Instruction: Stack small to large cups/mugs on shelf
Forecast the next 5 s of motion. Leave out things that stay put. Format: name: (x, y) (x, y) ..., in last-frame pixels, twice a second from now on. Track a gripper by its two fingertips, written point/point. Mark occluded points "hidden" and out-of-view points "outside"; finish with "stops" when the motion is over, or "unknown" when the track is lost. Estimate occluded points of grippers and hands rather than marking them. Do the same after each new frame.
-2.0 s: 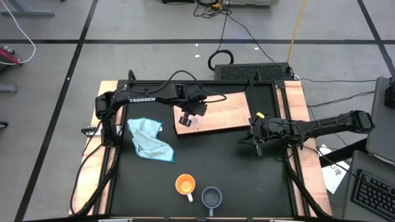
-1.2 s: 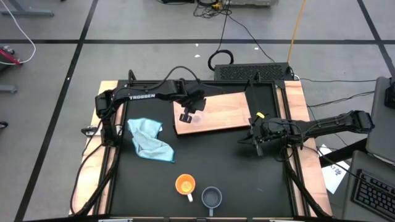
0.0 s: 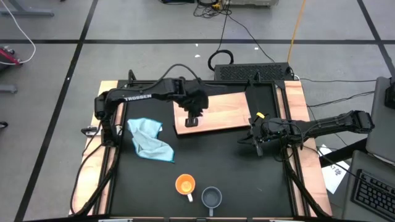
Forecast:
left gripper: (191, 115)/(194, 115) (187, 112)/(195, 112) (181, 97)/(185, 100) (168, 107)/(167, 105) (165, 113)/(165, 112) (165, 117)/(165, 116) (165, 120)/(165, 119) stops
right gripper: (237, 142)/(237, 141) (237, 142)/(237, 141) (237, 142)/(237, 141) (237, 141)/(237, 139) (229, 138)/(229, 137) (216, 125)/(216, 123) (204, 121)/(204, 113) (201, 110)/(205, 104) (199, 110)/(204, 105) (199, 112)/(203, 108) (199, 115)/(202, 111)

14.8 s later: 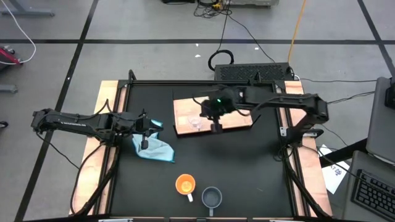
left gripper: (164, 129)/(164, 128) (164, 128)/(164, 126) (165, 126)/(165, 125) (163, 129)/(163, 128) (162, 132)/(162, 131) (160, 135)/(160, 134) (167, 145)/(168, 144) (175, 155)/(176, 154) (186, 166)/(187, 165) (198, 177)/(199, 176) (204, 186)/(207, 184)
right gripper: (201, 117)/(203, 110) (218, 133)/(217, 128) (220, 150)/(218, 147) (222, 152)/(221, 150) (224, 154)/(223, 152) (226, 157)/(226, 155) (228, 156)/(228, 154) (230, 154)/(229, 153) (234, 150)/(234, 149) (239, 145)/(239, 143) (241, 143)/(241, 142)

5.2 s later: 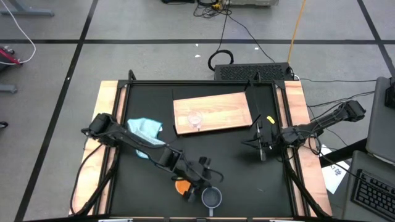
gray mug: (212, 199) (212, 199) (212, 199) (212, 199) (211, 199) (209, 197) (207, 185) (205, 173) (201, 160) (186, 143) (169, 125)
left gripper: (204, 189)/(209, 186) (203, 191)/(210, 193) (203, 191)/(210, 194) (202, 192)/(210, 194) (202, 193)/(208, 195) (202, 190)/(205, 192) (201, 177)/(203, 179) (200, 165)/(201, 167) (197, 150)/(197, 153) (182, 131)/(183, 134) (164, 113)/(164, 116)

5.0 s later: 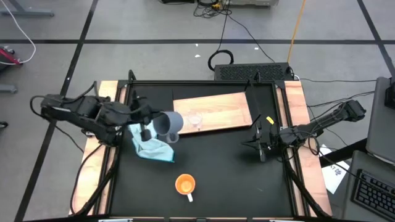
gray mug: (169, 125) (177, 143) (183, 139) (193, 130) (203, 117) (210, 109) (213, 110) (217, 111) (215, 112) (213, 115) (214, 116)
left gripper: (164, 113)/(164, 116) (172, 131)/(172, 134) (179, 126)/(179, 129) (191, 117)/(191, 120) (202, 104)/(202, 107) (209, 97)/(209, 100) (213, 98)/(213, 101) (216, 100)/(216, 103) (214, 101)/(214, 105) (212, 105)/(212, 109) (213, 106)/(213, 110)

